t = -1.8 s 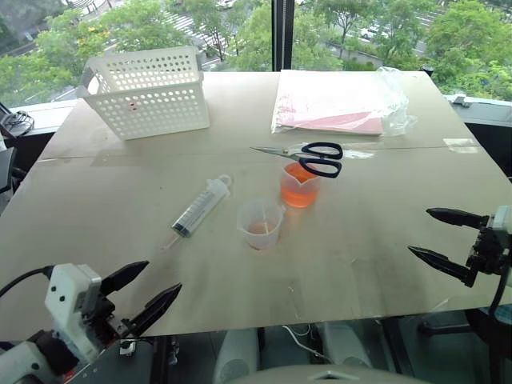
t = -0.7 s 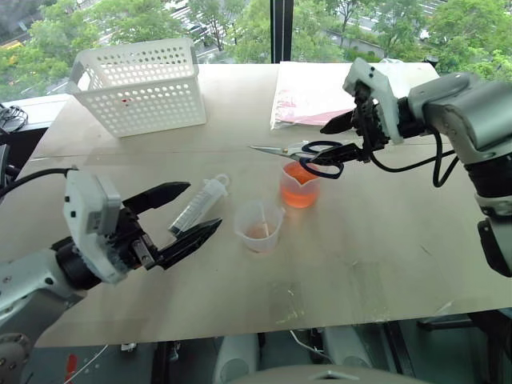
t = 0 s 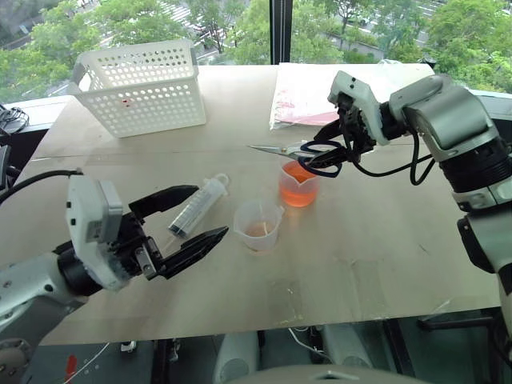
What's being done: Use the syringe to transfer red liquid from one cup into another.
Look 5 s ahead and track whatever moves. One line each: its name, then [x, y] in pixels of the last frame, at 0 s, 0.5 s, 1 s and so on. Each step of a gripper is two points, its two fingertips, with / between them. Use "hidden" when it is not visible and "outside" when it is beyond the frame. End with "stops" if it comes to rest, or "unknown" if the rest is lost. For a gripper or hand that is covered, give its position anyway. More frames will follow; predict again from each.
blue-handled scissors: [303, 157] [303, 157] [303, 157] [303, 157] [304, 146] [350, 118] [383, 163] [405, 190] stops
left gripper: [199, 187]/[229, 227] [201, 190]/[232, 230] [200, 190]/[232, 229] [200, 190]/[232, 228] [201, 187]/[232, 226] [204, 181]/[236, 222] [239, 185]/[262, 236] [234, 168]/[256, 212] [175, 152]/[206, 173] [164, 181]/[192, 196] [186, 176]/[209, 192]
right gripper: [313, 138]/[306, 165] [310, 143]/[307, 162] [310, 146]/[308, 164] [309, 148]/[308, 164] [311, 140]/[310, 152] [359, 117]/[357, 128] [390, 158]/[385, 170] [406, 164]/[395, 188] [396, 142]/[386, 189] [393, 146]/[393, 206] [384, 145]/[385, 206]

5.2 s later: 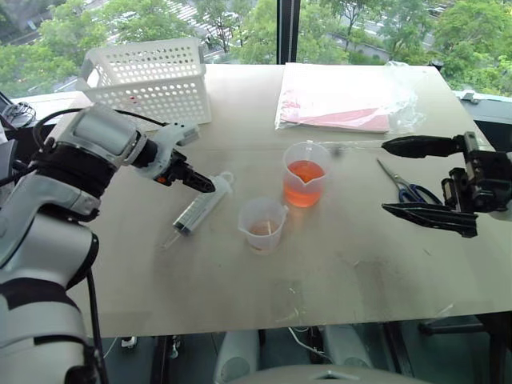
clear plastic syringe: [199, 208] [205, 205] [212, 188] [241, 118] [300, 94] [318, 108] [317, 125] [315, 143] stops
left gripper: [194, 174]/[215, 190] [209, 184]/[224, 199] [217, 170]/[229, 182] [236, 97]/[251, 109] [292, 70]/[311, 83] [311, 87]/[329, 101] [312, 107]/[328, 121] [313, 127]/[327, 141] stops
right gripper: [381, 145]/[382, 206] [375, 149]/[372, 208] [373, 148]/[369, 206] [371, 147]/[364, 201] [384, 152]/[370, 195] [386, 145]/[368, 181] [364, 126]/[346, 154] [343, 107]/[324, 128] [343, 96]/[319, 117] [339, 94]/[318, 113] [331, 96]/[320, 108]

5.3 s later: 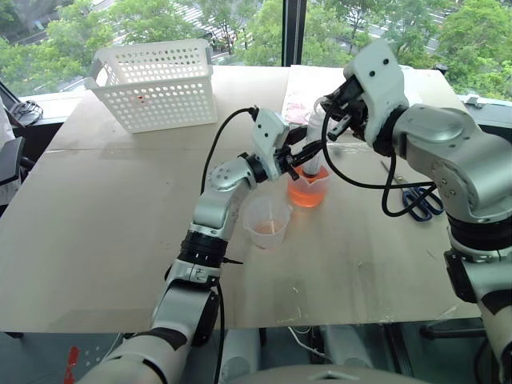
clear plastic syringe: [315, 143] [313, 142] [314, 140] [317, 139] [319, 138] [314, 121] [290, 78] [279, 122] [268, 166] [269, 187] [269, 193]
left gripper: [313, 128]/[326, 142] [311, 127]/[325, 141] [311, 128]/[326, 140] [312, 129]/[328, 141] [313, 130]/[330, 142] [308, 110]/[326, 122] [280, 61]/[300, 75] [269, 108]/[289, 124] [259, 155]/[278, 172] [261, 177]/[280, 193] [262, 182]/[280, 198]
right gripper: [326, 97]/[321, 105] [323, 93]/[318, 101] [326, 86]/[317, 98] [332, 78]/[317, 96] [349, 83]/[327, 109] [402, 156]/[384, 192] [412, 179]/[398, 222] [388, 178]/[380, 229] [363, 178]/[362, 236] [323, 143]/[318, 193] [283, 126]/[276, 162]

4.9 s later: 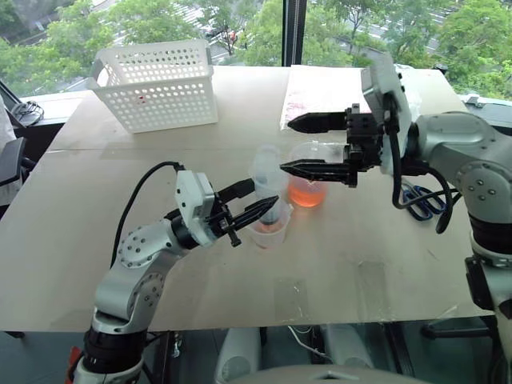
clear plastic syringe: [269, 192] [269, 193] [268, 195] [266, 191] [262, 186] [257, 165] [211, 144] [169, 181] [139, 200] [130, 200] [130, 199]
left gripper: [261, 182]/[279, 197] [262, 183]/[279, 198] [260, 185]/[278, 199] [257, 178]/[276, 192] [254, 169]/[273, 183] [246, 145]/[267, 158] [202, 122]/[220, 130] [167, 157]/[177, 163] [144, 181]/[156, 188] [133, 170]/[155, 181] [140, 183]/[168, 202]
right gripper: [287, 124]/[279, 166] [271, 137]/[269, 150] [266, 146]/[265, 155] [270, 149]/[268, 165] [275, 152]/[273, 176] [294, 153]/[292, 189] [348, 169]/[346, 218] [370, 188]/[363, 238] [372, 190]/[363, 240] [369, 195]/[363, 248] [370, 177]/[367, 232]

